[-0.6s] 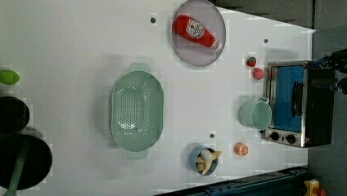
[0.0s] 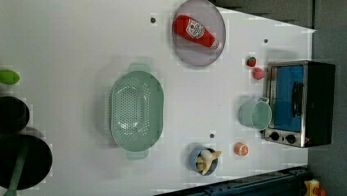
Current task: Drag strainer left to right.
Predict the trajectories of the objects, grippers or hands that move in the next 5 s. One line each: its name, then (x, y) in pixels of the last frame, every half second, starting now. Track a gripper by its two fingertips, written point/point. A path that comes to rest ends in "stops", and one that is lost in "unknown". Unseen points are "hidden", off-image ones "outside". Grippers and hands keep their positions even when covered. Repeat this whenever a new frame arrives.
green oval strainer: (137, 111) (137, 111) (137, 111) (139, 112) (145, 114) (160, 111) (172, 109) (185, 106) (202, 106) (218, 106) (228, 105)
black robot gripper: outside outside (171, 111)/(186, 140) (147, 109)/(157, 138) (147, 107)/(153, 132) (156, 94)/(159, 119) (172, 97)/(174, 121) (188, 99)/(189, 122) (203, 99)/(204, 121) (219, 98)/(219, 120) (228, 95)/(229, 117)

